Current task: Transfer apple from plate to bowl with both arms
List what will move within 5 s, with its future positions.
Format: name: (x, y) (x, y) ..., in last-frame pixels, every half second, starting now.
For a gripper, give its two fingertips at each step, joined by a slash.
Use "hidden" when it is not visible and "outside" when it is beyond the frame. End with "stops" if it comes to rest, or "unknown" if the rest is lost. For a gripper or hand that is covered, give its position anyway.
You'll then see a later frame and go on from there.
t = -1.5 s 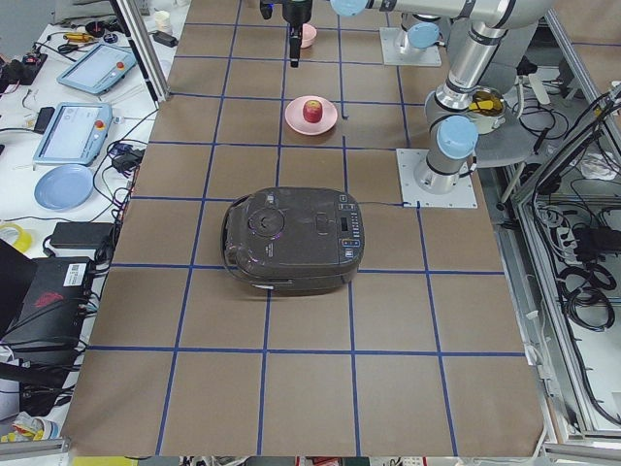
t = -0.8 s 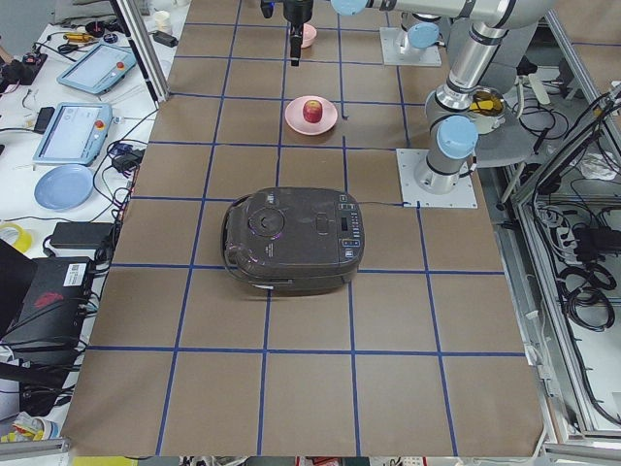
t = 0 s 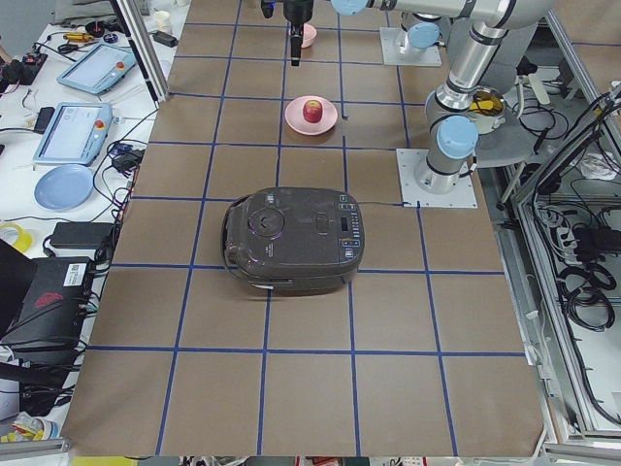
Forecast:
robot's left gripper: (295, 68)/(296, 48) (295, 68)/(296, 48) (295, 68)/(296, 48) (295, 68)/(296, 48) (298, 71)/(298, 51) (294, 78)/(294, 59) (305, 86)/(302, 69) (312, 109)/(310, 93) (313, 115)/(311, 100) (313, 121)/(312, 106) (312, 121)/(312, 108)
robot's right gripper: outside outside outside outside outside outside outside outside (292, 0)/outside (293, 24)/(294, 12) (298, 34)/(298, 24)

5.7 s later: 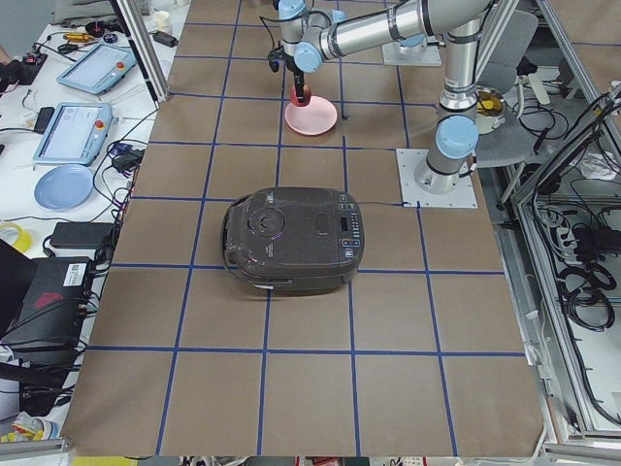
red apple: (301, 95) (297, 79) (297, 79) (296, 80) (296, 79) (297, 74) (299, 66) (302, 60) (302, 66) stops
robot's left gripper: (301, 104)/(300, 91) (297, 88)/(296, 75) (297, 88)/(295, 75) (297, 90)/(295, 77) (296, 90)/(295, 77) (297, 85)/(292, 72) (304, 74)/(296, 62) (309, 67)/(299, 55) (309, 72)/(299, 60) (309, 72)/(298, 58) (307, 59)/(299, 43)
robot's right gripper: (304, 39)/(304, 34) (299, 36)/(300, 35) (297, 46)/(297, 45) (304, 63)/(304, 63) (305, 67)/(306, 66) (291, 38)/(293, 28) outside outside outside stops

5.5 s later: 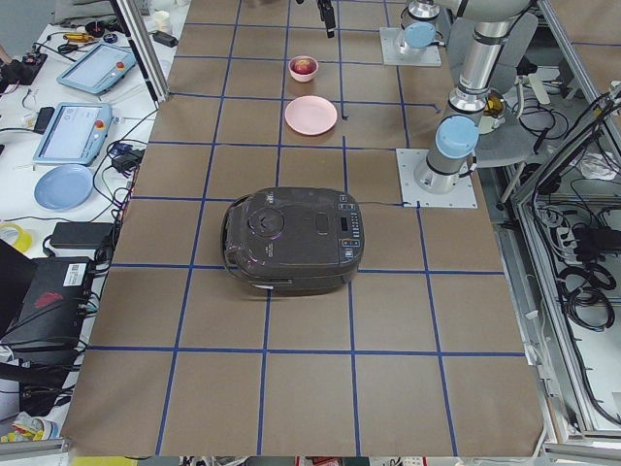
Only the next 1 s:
robot's left gripper: (332, 39)/(326, 24) (318, 49)/(317, 33) (299, 59)/(300, 41)

